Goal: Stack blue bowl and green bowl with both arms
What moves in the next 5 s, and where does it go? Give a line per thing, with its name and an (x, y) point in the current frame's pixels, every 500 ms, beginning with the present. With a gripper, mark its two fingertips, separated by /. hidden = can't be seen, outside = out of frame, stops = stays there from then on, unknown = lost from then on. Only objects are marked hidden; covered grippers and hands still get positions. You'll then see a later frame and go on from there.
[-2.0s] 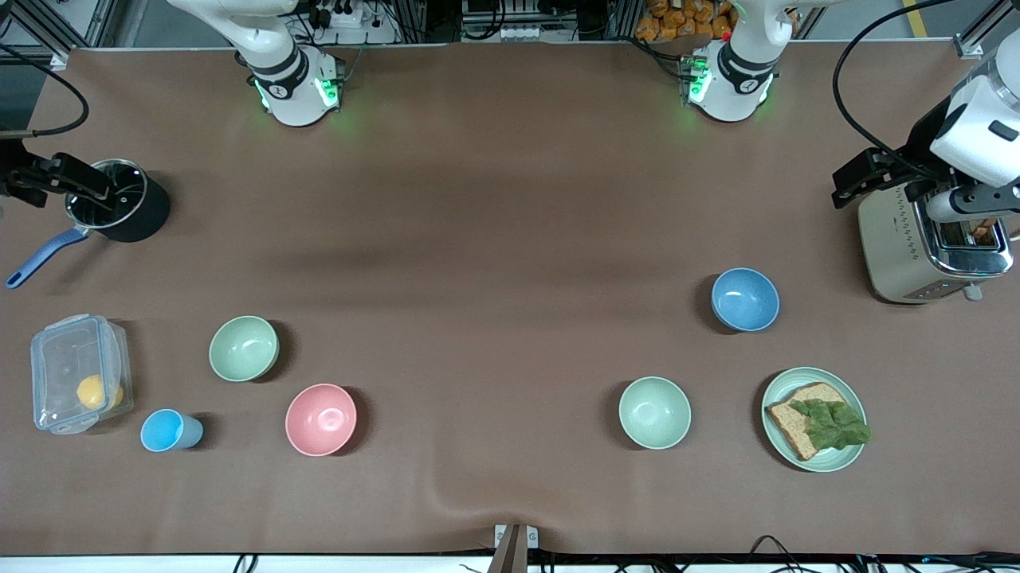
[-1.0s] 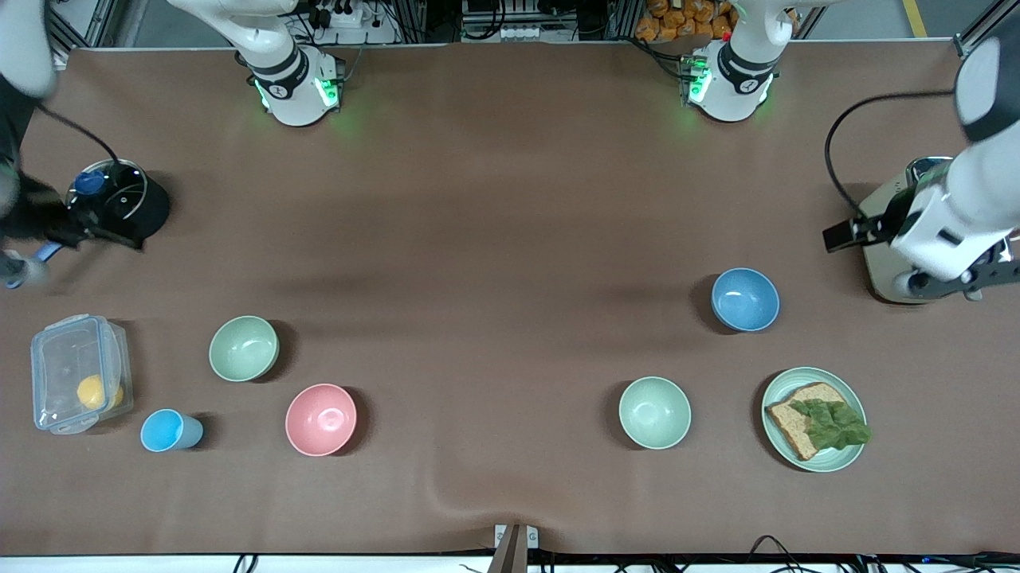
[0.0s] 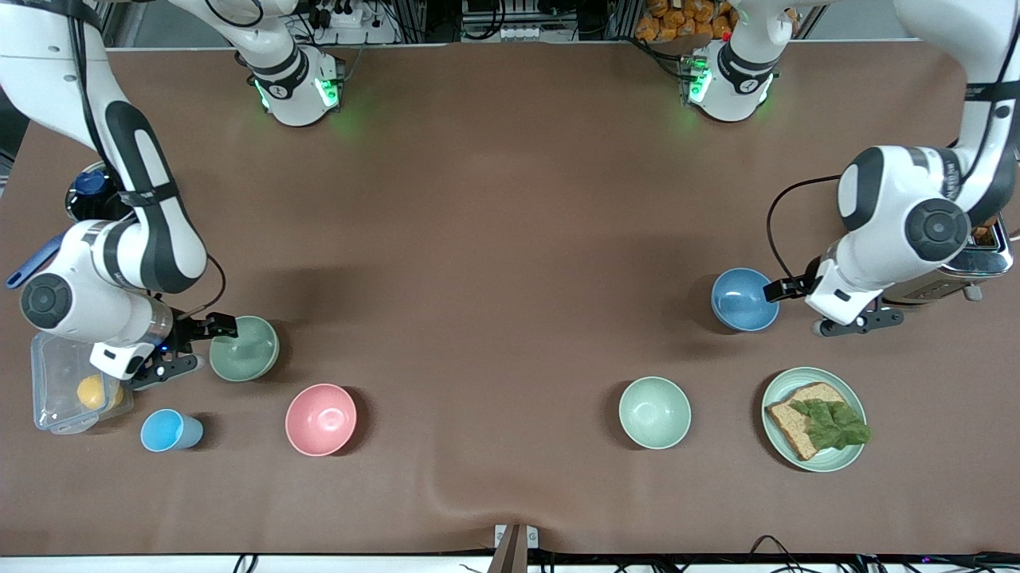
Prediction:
green bowl: (244, 349) (244, 349) (249, 343) (246, 333) (307, 336) (407, 337) (513, 326) (546, 310) (543, 310) (543, 310) hidden
blue bowl: (744, 299) (744, 299) (744, 299) (744, 299) (743, 304) (745, 309) (754, 311) (724, 313) (686, 308) (611, 316) (560, 318)
robot's left gripper: (772, 299)/(818, 290) (753, 300)/(794, 292) (752, 299)/(793, 291) (753, 299)/(787, 292) (768, 300)/(771, 300) (778, 308)/(780, 308) (791, 306)/(794, 306) (758, 306)/(760, 306) (722, 301)/(725, 300) (633, 305)/(635, 305) (582, 305)/(584, 304)
robot's right gripper: (191, 348)/(233, 334) (211, 356)/(250, 338) (227, 362)/(242, 353) (211, 349)/(214, 347) (273, 347)/(276, 347) (399, 333)/(402, 334) (492, 315)/(494, 316) (516, 297)/(528, 304) (477, 298)/(503, 328) (479, 307)/(490, 344) (489, 312)/(497, 350)

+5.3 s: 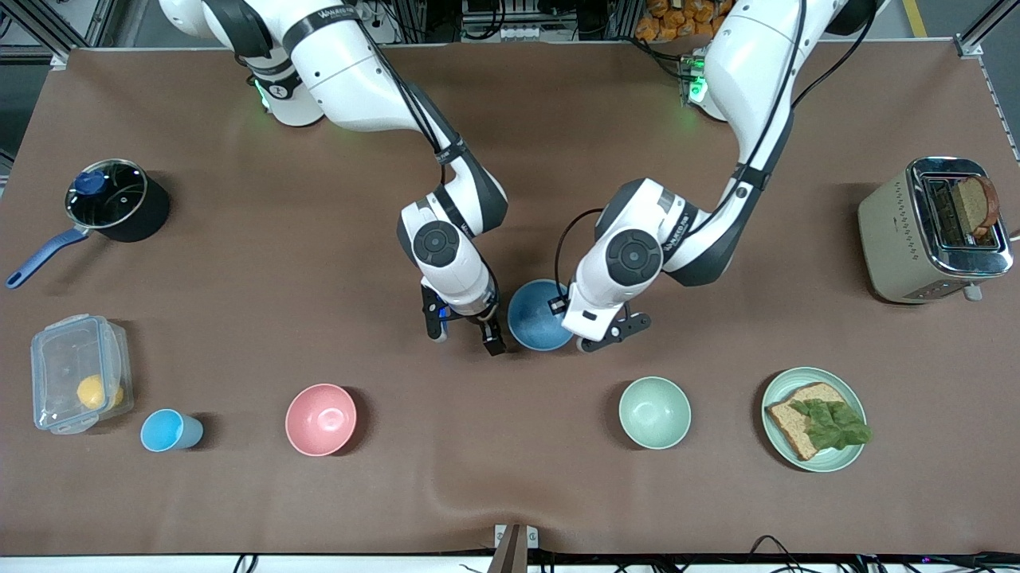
robot's left gripper: (571, 303)/(573, 303) (566, 298)/(568, 298) (569, 298)/(571, 297) (567, 302)/(571, 300) (568, 315)/(596, 304) (693, 284)/(746, 267) (862, 237)/(926, 221) (928, 184)/(1001, 173) (897, 181)/(966, 174) (859, 189)/(924, 183) (861, 189)/(927, 182)
robot's right gripper: (492, 310)/(500, 347) (493, 310)/(500, 348) (494, 309)/(500, 347) (494, 310)/(501, 348) (495, 310)/(501, 348) (496, 311)/(503, 349) (421, 339)/(437, 378) (242, 320)/(281, 344) (110, 244)/(170, 248) (92, 211)/(157, 214) (72, 212)/(135, 214)

